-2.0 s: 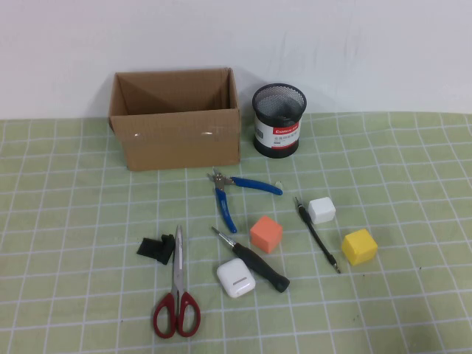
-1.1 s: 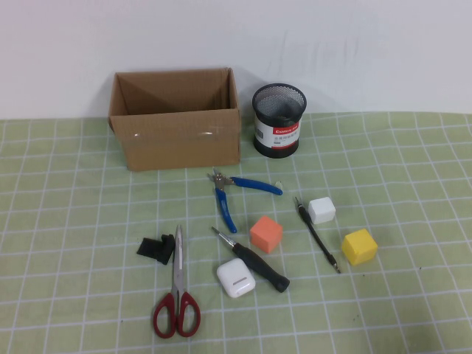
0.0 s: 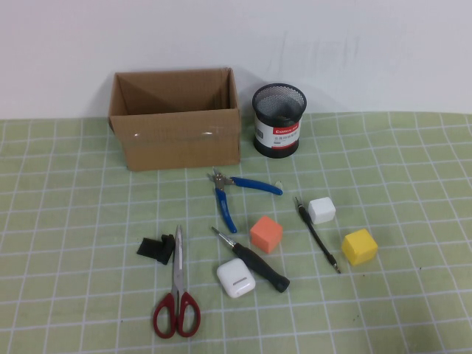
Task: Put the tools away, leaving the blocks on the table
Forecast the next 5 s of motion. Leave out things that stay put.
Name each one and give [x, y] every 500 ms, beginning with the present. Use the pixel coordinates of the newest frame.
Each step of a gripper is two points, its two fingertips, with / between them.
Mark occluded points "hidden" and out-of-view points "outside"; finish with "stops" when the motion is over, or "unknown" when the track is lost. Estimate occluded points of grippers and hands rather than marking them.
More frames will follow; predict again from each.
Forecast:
red-handled scissors: [177, 292] [177, 292] [177, 292] [177, 292] [177, 292] [176, 294] [176, 295] [179, 270] hidden hidden hidden
robot's left gripper: outside outside [35, 294]/[35, 294] [162, 283]/[162, 283] [185, 274]/[197, 277] [167, 273]/[190, 276] [167, 285]/[187, 288] [182, 271]/[188, 273] [170, 117]/[174, 123] [161, 48]/[165, 53] [167, 75]/[171, 85]

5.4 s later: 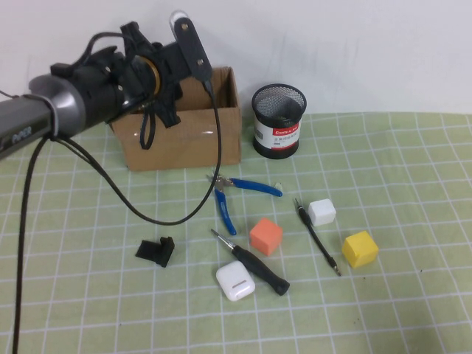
thick black screwdriver: [254, 263] [254, 263] [254, 263] [254, 263] [254, 263] [254, 263] [254, 263] [251, 260] [245, 258] [246, 258] [251, 257]
white earbud case: [236, 278] [236, 278] [236, 278] [236, 278] [236, 278] [236, 278] [234, 279] [228, 278] [221, 281] stops
robot's left gripper: [164, 64]/[171, 82] [155, 106]/[156, 106] [175, 232]/[175, 232] [192, 243]/[207, 248] [256, 270]/[277, 273] [267, 274]/[288, 272] [252, 271]/[272, 269] [244, 270]/[265, 268] [233, 253]/[253, 253] [231, 251]/[251, 252] [243, 254]/[257, 254]

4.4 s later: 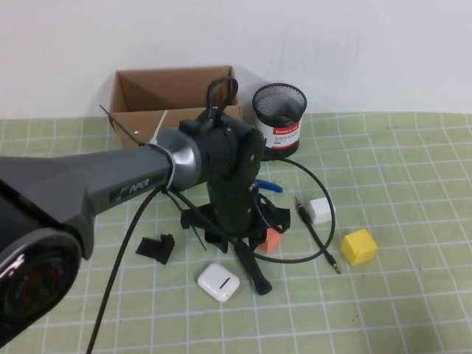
thick black screwdriver: [246, 258] [250, 258] [238, 247] [214, 180] [211, 157] [242, 110] [266, 70] [273, 64] [275, 72] [276, 81] [272, 99]
blue-handled pliers: [237, 193] [242, 190] [246, 188] stops
white earbud case: [219, 282] [219, 282] [210, 283] stops
robot's left gripper: [229, 249]/[249, 250] [239, 253]/[258, 253] [234, 254]/[246, 256] [208, 165]/[222, 172] [202, 156]/[214, 163] [232, 110]/[244, 118] [256, 64]/[267, 69] [276, 54]/[284, 60] [275, 67]/[282, 73] [276, 75]/[283, 81] [272, 74]/[287, 87]

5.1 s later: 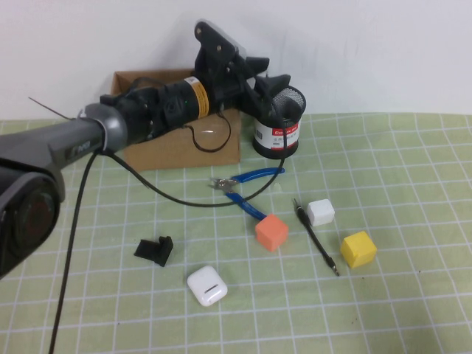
thick black screwdriver: [271, 103] [270, 106] [287, 108] [287, 105] stops
robot's left gripper: [270, 68]/[286, 82] [239, 17]/[244, 20] [215, 31]/[215, 31] [122, 117]/[122, 117] [27, 222]/[27, 223] outside outside outside outside stops

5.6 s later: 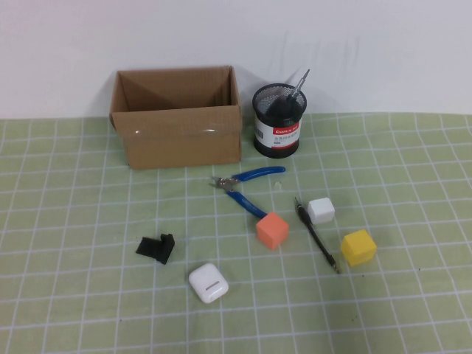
thin black screwdriver: [317, 235] [317, 235] [317, 235] [317, 235] [317, 236] [321, 225] [305, 46] [289, 77] [276, 103] stops
white block: [322, 210] [322, 210] [322, 210] [322, 210] [331, 209] stops
robot's right gripper: outside [430, 209]/[430, 209] [291, 218]/[296, 217] [294, 213]/[305, 210] [297, 216]/[308, 212] [302, 202]/[305, 201] [302, 26]/[305, 26] [271, 47]/[275, 47] [261, 66]/[278, 62] [247, 182]/[255, 176] [235, 219]/[248, 206]

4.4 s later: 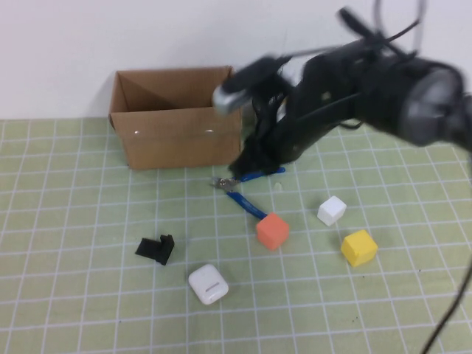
blue-handled pliers: [246, 187] [246, 187] [246, 187] [246, 187] [242, 202] [161, 43] [163, 52] [165, 61] [171, 83] stops
orange block: [272, 231] [272, 231] [272, 231] [272, 231] [270, 249] stops
robot's right gripper: [251, 162]/[258, 157] [235, 214]/[249, 202] [240, 217]/[252, 204] [238, 211]/[250, 199] [234, 217]/[236, 215] [159, 58]/[163, 55] [152, 66]/[156, 65] [150, 73]/[157, 72] [148, 73]/[159, 72] [148, 67]/[158, 64] [151, 85]/[162, 82]

